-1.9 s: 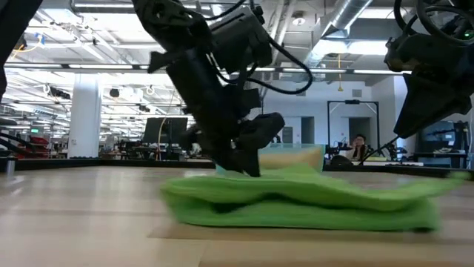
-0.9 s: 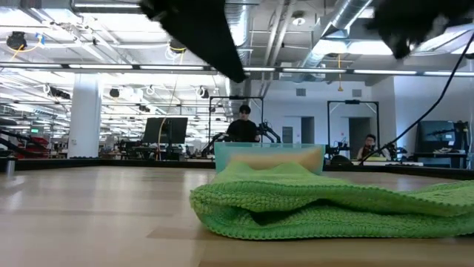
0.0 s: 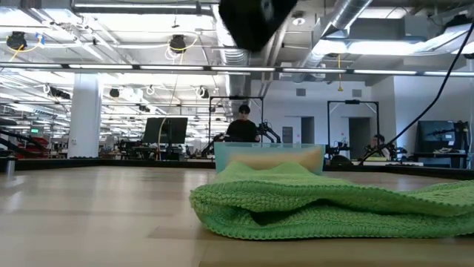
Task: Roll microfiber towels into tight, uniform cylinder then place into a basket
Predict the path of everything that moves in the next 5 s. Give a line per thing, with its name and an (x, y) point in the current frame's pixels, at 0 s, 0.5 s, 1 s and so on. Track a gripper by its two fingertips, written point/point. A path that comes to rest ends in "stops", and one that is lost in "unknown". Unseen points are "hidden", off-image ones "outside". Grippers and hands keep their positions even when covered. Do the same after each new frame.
green microfiber towel: (326, 203) (326, 203) (326, 203) (326, 203) (326, 203) (327, 204) (330, 205) (325, 189) (328, 131) (325, 93) (303, 133)
left gripper: (256, 51)/(243, 47) (240, 49)/(209, 55) (224, 47)/(174, 63) (213, 53)/(155, 75) (224, 93)/(196, 101) (232, 150)/(229, 145) (229, 228)/(248, 194) (259, 213)/(258, 202) outside outside outside
right gripper: outside outside outside outside outside (473, 191)/(398, 184) (469, 228)/(401, 203) (447, 224)/(409, 200) outside outside outside

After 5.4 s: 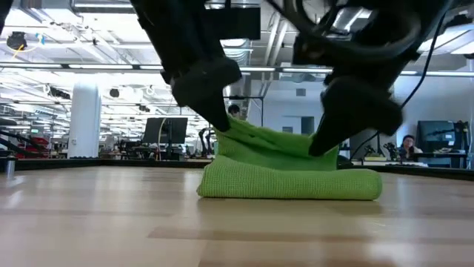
green microfiber towel: (285, 165) (288, 173) (288, 176) (288, 177) stops
left gripper: (224, 131)/(227, 127) (216, 147)/(220, 144) (206, 154)/(211, 151) (196, 159)/(202, 155) (205, 156)/(210, 153) (228, 146)/(234, 142) (232, 143)/(241, 139) (232, 142)/(241, 138) (232, 142)/(242, 137) (226, 170)/(238, 158) (225, 197)/(234, 178)
right gripper: (315, 156)/(311, 151) (317, 163)/(312, 158) (311, 150)/(311, 146) (306, 135)/(311, 132) (350, 116)/(350, 112) (386, 105)/(382, 100) (375, 81)/(373, 76) (353, 54)/(355, 49) (332, 26)/(337, 21) (343, 52)/(338, 44) (374, 127)/(341, 122)

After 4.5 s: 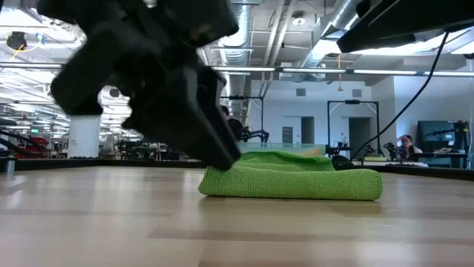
green microfiber towel: (288, 177) (284, 177) (284, 177) (280, 179) (275, 181) (273, 182) (276, 182) (267, 180) (257, 177) (252, 178) (248, 179)
left gripper: (226, 170)/(238, 158) (225, 197)/(234, 178) (226, 197)/(233, 179) (219, 199)/(225, 181) (212, 201)/(216, 182) (201, 197)/(205, 180) (185, 185)/(189, 172) (191, 178)/(191, 168) (202, 173)/(198, 166) (159, 194)/(165, 177) (141, 195)/(146, 172)
right gripper: (343, 52)/(338, 44) (374, 127)/(341, 122) (362, 205)/(335, 178) (355, 204)/(337, 180) (347, 202)/(339, 182) (352, 198)/(346, 180) (374, 190)/(363, 173) (354, 182)/(348, 169) (328, 174)/(331, 165) (322, 173)/(327, 164) (317, 172)/(324, 163)

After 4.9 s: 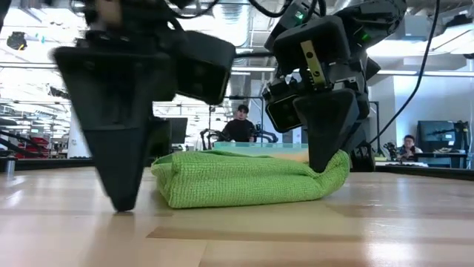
left gripper: (124, 211)/(139, 185) (205, 134)/(171, 121) (233, 132)/(198, 123) (226, 180)/(222, 170) (201, 188)/(202, 178) (187, 193)/(192, 183) stops
right gripper: (318, 172)/(324, 163) (313, 171)/(321, 162) (311, 170)/(319, 161) (310, 169)/(318, 161) (311, 172)/(320, 163) (310, 165)/(331, 168) (313, 121)/(335, 132) (299, 108)/(335, 106) (301, 142)/(336, 133) (300, 153)/(330, 145) (288, 168)/(314, 156)

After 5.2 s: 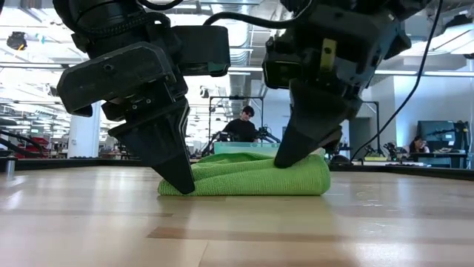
green microfiber towel: (248, 175) (247, 176) (249, 176) (259, 177) (261, 177) (261, 178) (269, 181) (274, 182) stops
left gripper: (188, 194)/(193, 183) (192, 193)/(197, 183) (194, 181)/(199, 167) (202, 105)/(199, 95) (220, 138)/(225, 132) (208, 172)/(218, 164) (200, 187)/(210, 174) (194, 196)/(204, 178) stops
right gripper: (281, 167)/(305, 156) (294, 174)/(305, 168) (299, 176)/(309, 169) (314, 178)/(323, 172) (317, 179)/(326, 173) (317, 179)/(326, 173) (332, 182)/(334, 174) (348, 175)/(344, 170) (369, 125)/(363, 122) (392, 89)/(378, 83) (410, 94)/(370, 92)

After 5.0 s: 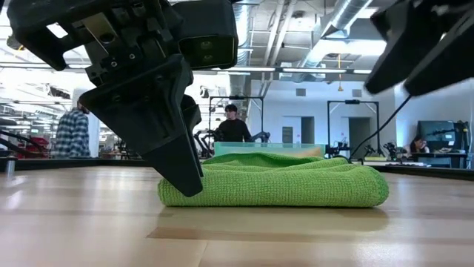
green microfiber towel: (273, 182) (273, 182) (273, 182) (273, 183) (273, 183) (271, 183) (270, 182) (264, 182) (259, 182) (262, 179) (275, 171)
left gripper: (193, 196)/(202, 179) (193, 196)/(202, 179) (193, 196)/(202, 179) (193, 196)/(202, 179) (192, 196)/(202, 179) (192, 197)/(205, 177) (193, 174)/(210, 157) (197, 194)/(213, 167) (200, 205)/(210, 176) (201, 193)/(205, 171) (200, 168)/(201, 153)
right gripper: (410, 94)/(370, 92) (437, 117)/(384, 111) (420, 151)/(364, 134) (388, 189)/(346, 161) (367, 212)/(335, 178) (350, 206)/(341, 180) (343, 203)/(340, 180) (335, 203)/(333, 179) (331, 203)/(329, 179) (337, 194)/(334, 171) (355, 167)/(348, 151)

